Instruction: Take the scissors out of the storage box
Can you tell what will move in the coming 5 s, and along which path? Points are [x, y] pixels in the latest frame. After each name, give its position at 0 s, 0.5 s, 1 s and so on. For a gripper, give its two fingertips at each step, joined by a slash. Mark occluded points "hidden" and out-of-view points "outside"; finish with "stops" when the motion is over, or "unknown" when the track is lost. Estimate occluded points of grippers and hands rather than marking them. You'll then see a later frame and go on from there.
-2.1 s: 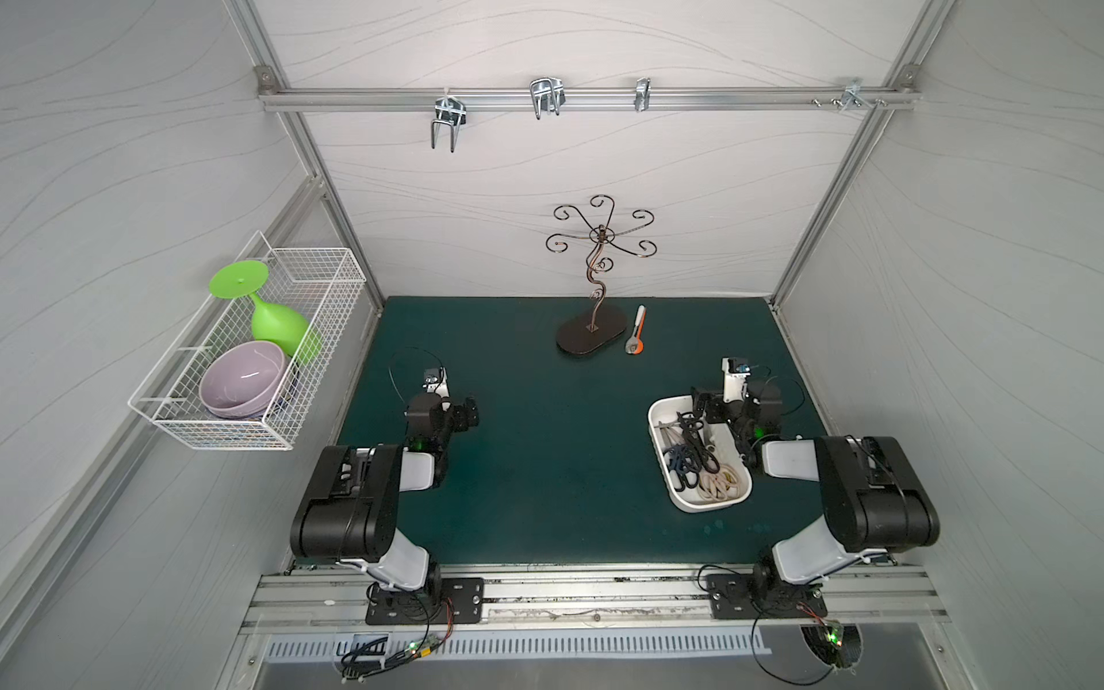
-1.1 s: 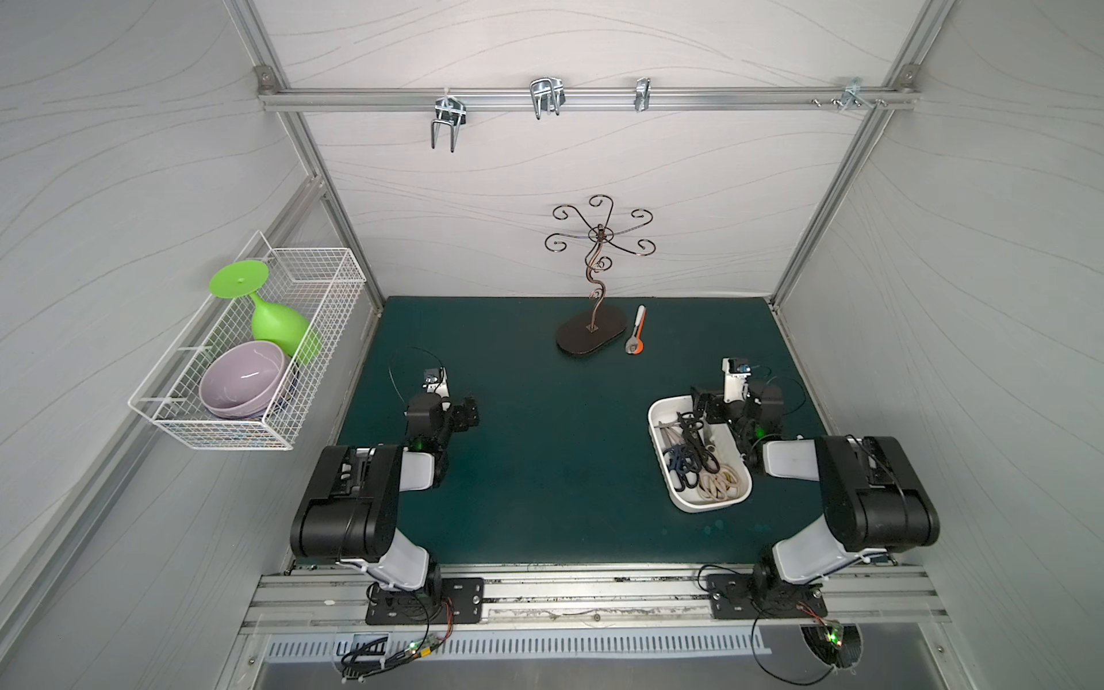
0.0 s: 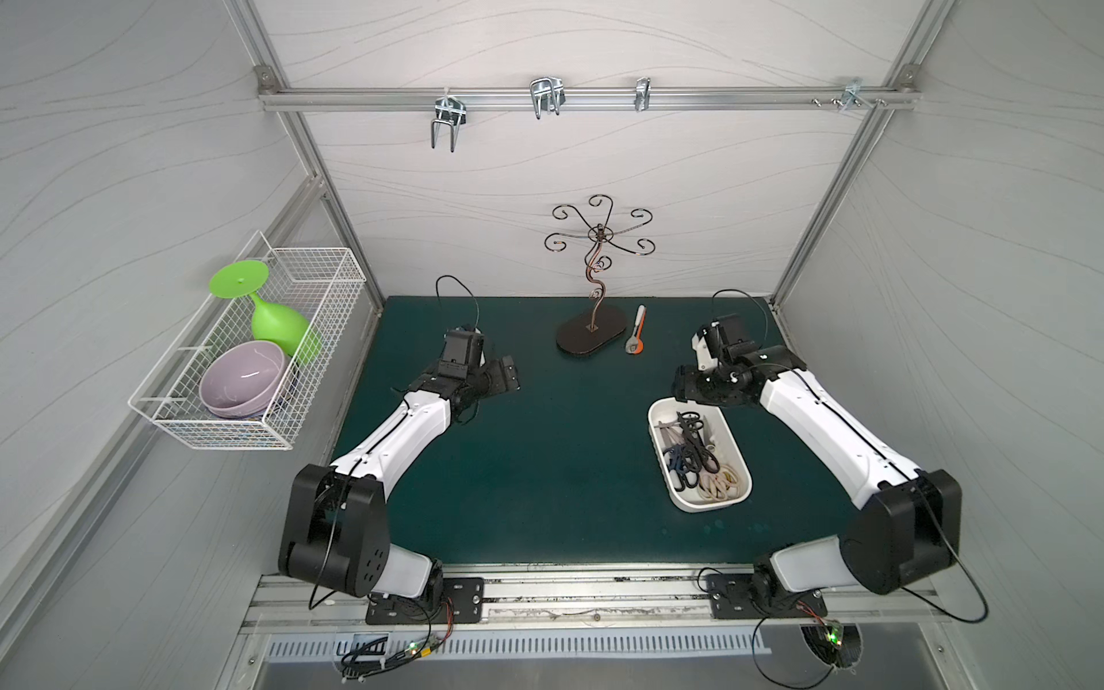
all-black scissors: [699, 448] [699, 448] [699, 448] [699, 448] [699, 448] [690, 430] [659, 411] [573, 399] [515, 402] stops
left gripper: [519, 386]/[512, 361] [516, 412]/[509, 390] [516, 407]/[509, 385] [516, 407]/[509, 385] [518, 407]/[511, 385] [503, 396]/[492, 377] [486, 390]/[471, 373] [462, 398]/[445, 381] [442, 405]/[423, 390] stops
right gripper: [674, 395]/[678, 373] [687, 466]/[685, 445] [680, 464]/[678, 445] [681, 461]/[678, 445] [687, 461]/[683, 452] [680, 441]/[677, 432] [650, 422]/[648, 413] [563, 411]/[562, 403] [505, 413]/[505, 405] stops

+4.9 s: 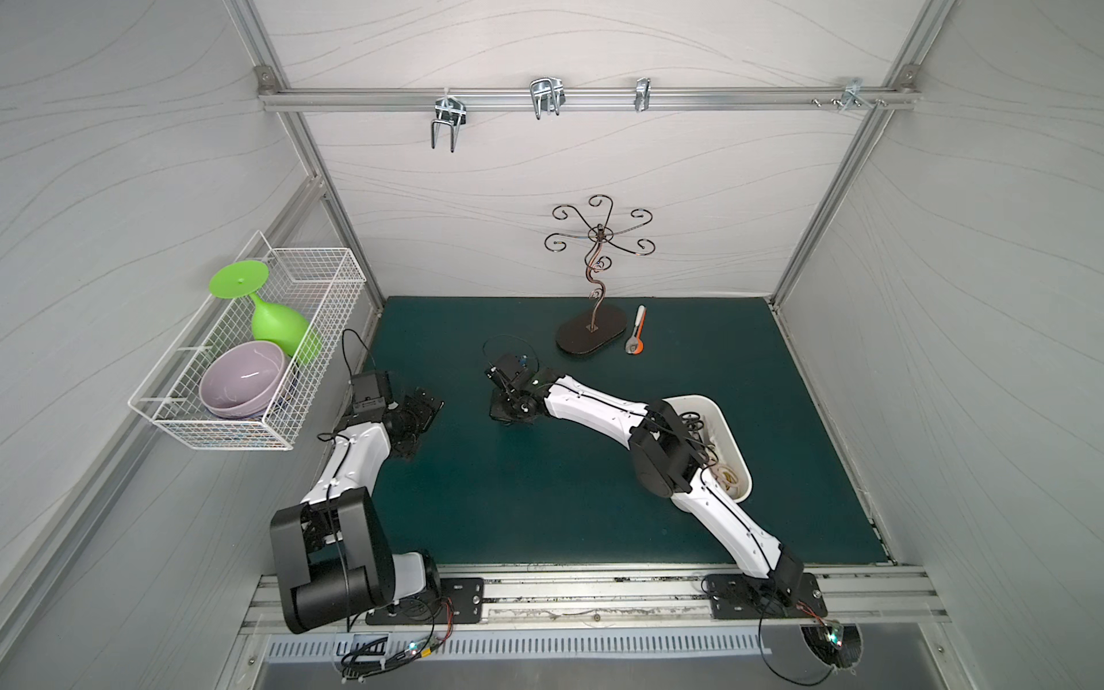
small grey-handled scissors: [695, 445] [695, 445] hidden [695, 445] [695, 445] [695, 445] [695, 445] [695, 445] [696, 443] [693, 431] [672, 416]
left gripper: [443, 405]/[424, 390] [443, 405]/[424, 390] [450, 400]/[433, 385] [537, 399]/[527, 379] [565, 404]/[559, 381] [563, 411]/[558, 388] [560, 414]/[556, 390] [559, 414]/[555, 390] [560, 413]/[556, 390] [567, 411]/[564, 390] [584, 414]/[589, 397]
right gripper: [502, 416]/[499, 409] [505, 419]/[495, 407] [526, 395]/[526, 376] [619, 394]/[624, 378] [700, 434]/[700, 417] [707, 463]/[705, 448] [706, 458]/[704, 444] [703, 456]/[702, 446] [703, 452]/[703, 447] [701, 442]/[701, 437] [677, 428]/[677, 423]

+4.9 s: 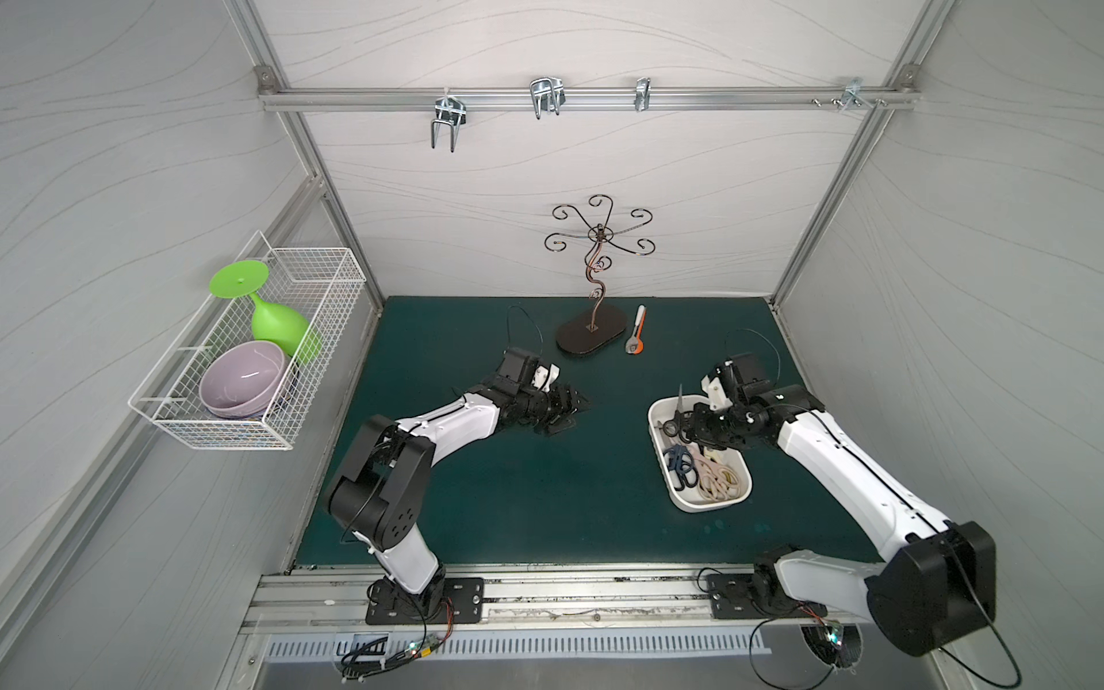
small grey-handled scissors: [678, 417] [647, 409] [640, 406] [633, 404] [631, 404] [629, 406] [599, 406] [565, 413] [562, 411] stops
left gripper: [580, 414]/[585, 398] [602, 412]/[607, 392] [611, 415]/[616, 397] [621, 417]/[624, 403] [625, 415]/[626, 407] [625, 415]/[625, 410] [596, 416]/[596, 411] [562, 424]/[562, 418] [558, 421]/[558, 415] [553, 418]/[555, 412] [542, 414]/[547, 404]
right gripper: [683, 430]/[683, 424] [654, 424]/[654, 419] [648, 421]/[648, 416] [641, 418]/[641, 413] [639, 417]/[639, 412] [640, 416]/[642, 406] [652, 407]/[657, 394] stops

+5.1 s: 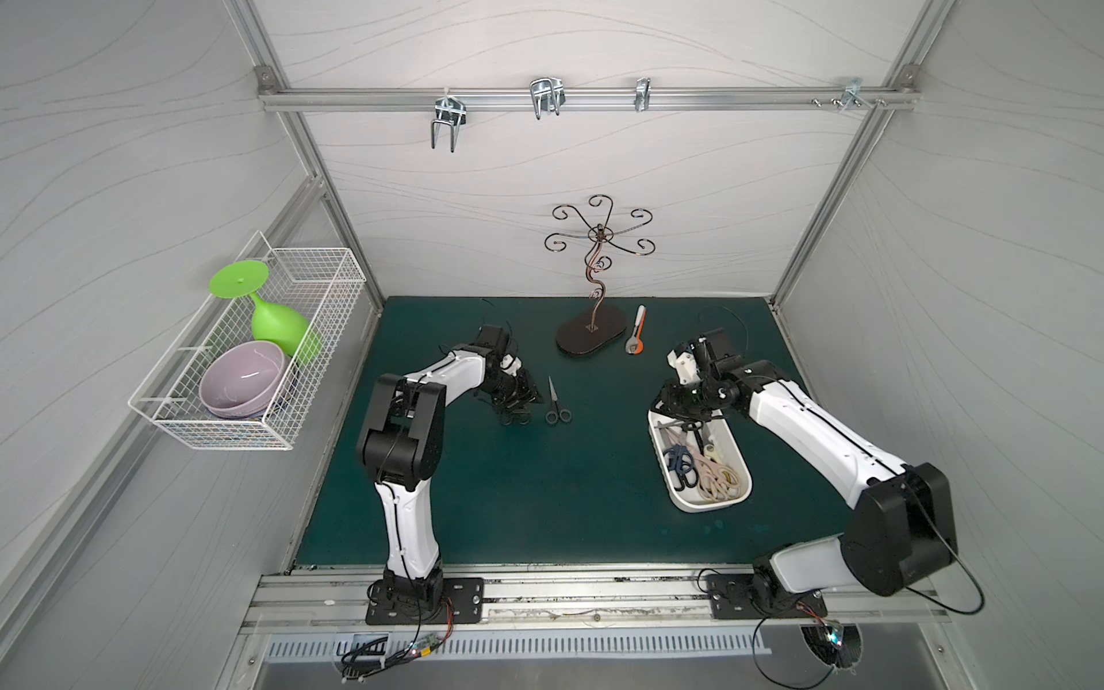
blue-handled scissors: [676, 452] [676, 452] [676, 452] [676, 452] [678, 447] [681, 438] [676, 427] [658, 413] [640, 398] [637, 397] [628, 401]
left gripper: [533, 412]/[542, 398] [549, 369]/[554, 355] [583, 412]/[588, 398] [581, 414]/[586, 400] [581, 408]/[586, 395] [582, 399]/[587, 385] [589, 396]/[595, 382] [605, 404]/[610, 390] [621, 412]/[626, 397] [626, 409]/[628, 402] [619, 413]/[620, 406]
right gripper: [650, 411]/[656, 397] [674, 433]/[676, 416] [687, 454]/[685, 436] [683, 459]/[681, 446] [685, 456]/[683, 446] [690, 448]/[688, 440] [686, 438]/[685, 432] [668, 426]/[668, 420] [650, 414]/[650, 409] [647, 412]/[649, 405] [657, 409]/[661, 399]

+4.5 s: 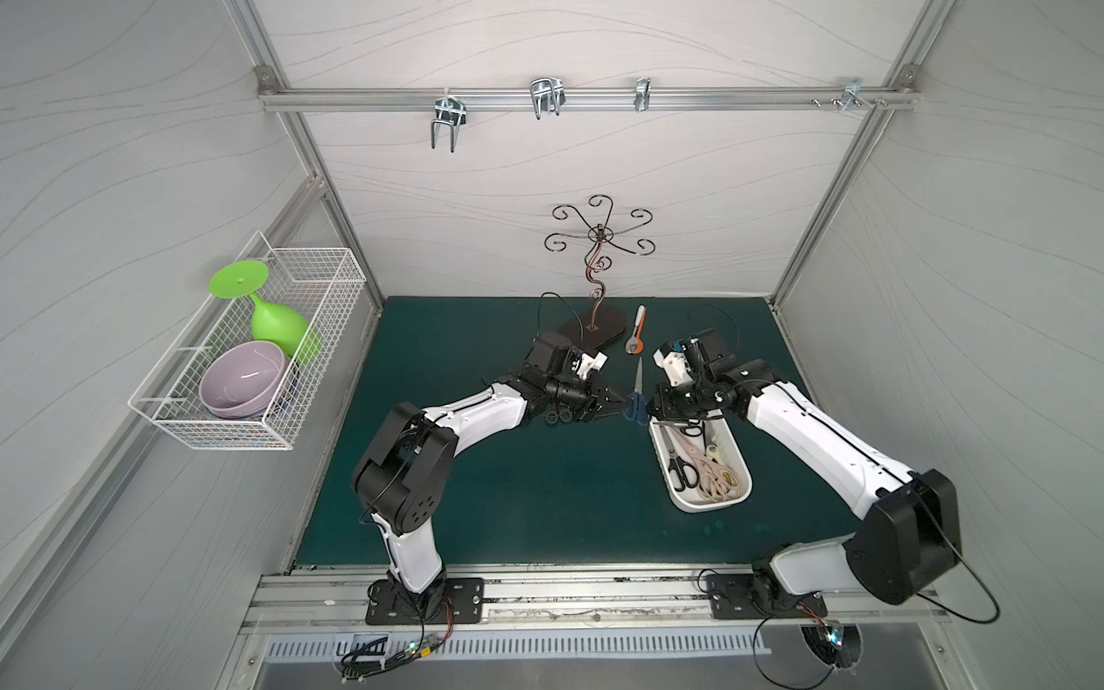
white storage box: [699, 454] [699, 454] [699, 454] [699, 454] [699, 454] [699, 454] [699, 454] [699, 454] [702, 446] [706, 431] [706, 415]
blue-handled scissors: [637, 397] [628, 401] [619, 405] [609, 411] [604, 405] stops
large black-handled scissors: [680, 464] [680, 464] [680, 464] [680, 464] [680, 464] [680, 464] [680, 464] [680, 464] [681, 454] [683, 438] [685, 421]
left gripper: [626, 409]/[628, 402] [619, 413]/[620, 406] [611, 416]/[612, 411] [604, 421]/[604, 416] [599, 417]/[600, 411] [589, 420]/[594, 409] [591, 411]/[601, 399] [582, 387]/[590, 374] stops
right gripper: [647, 412]/[649, 405] [657, 409]/[661, 399] [668, 405]/[673, 392] [676, 402]/[683, 386] [676, 404]/[683, 388] [676, 404]/[683, 388] [679, 406]/[685, 390] [694, 415]/[695, 401] [703, 409]/[702, 397] [706, 392]/[705, 382] [703, 379]/[701, 368]

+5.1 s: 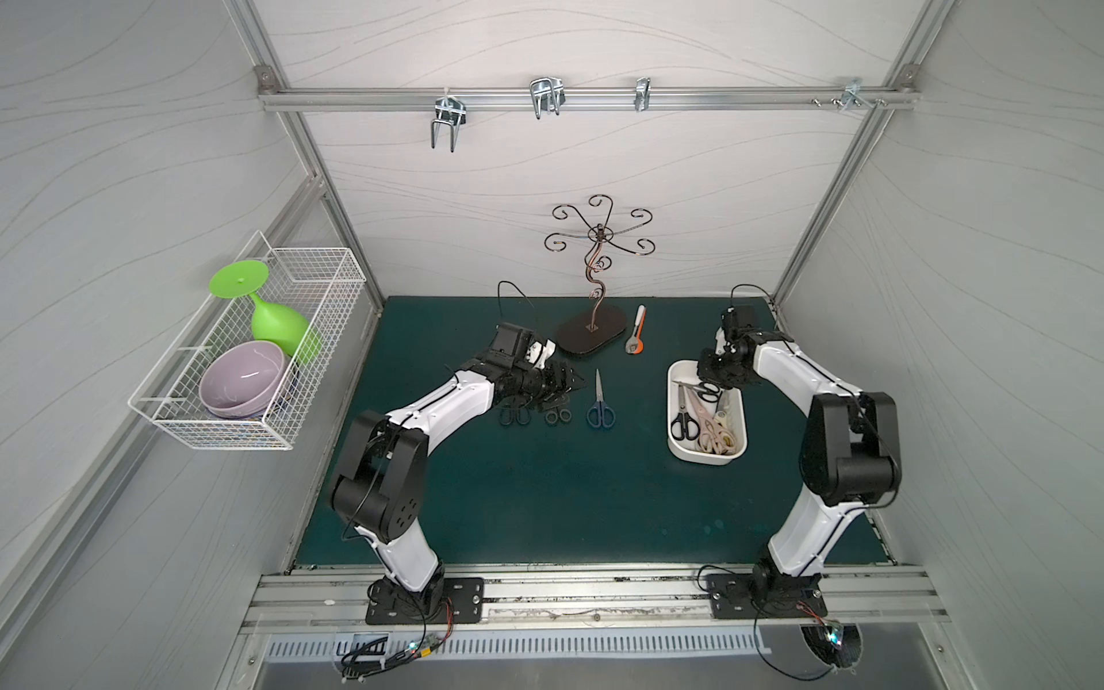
large black-handled scissors: [685, 417] [685, 417] [685, 417] [685, 417] [685, 416] [693, 405] [668, 391] [643, 394] [635, 401] stops
left gripper: [576, 392]/[583, 378] [577, 392]/[584, 378] [578, 392]/[585, 378] [577, 392]/[584, 378] [576, 392]/[583, 378] [555, 378]/[561, 365] [525, 378]/[531, 365] [510, 382]/[516, 370] stops
right gripper: [702, 376]/[700, 366] [694, 402]/[692, 389] [687, 428]/[683, 412] [688, 428]/[685, 416] [690, 428]/[688, 420] [695, 418]/[694, 411] [673, 407]/[673, 401] [650, 411]/[648, 404] [642, 418]/[641, 411] stops

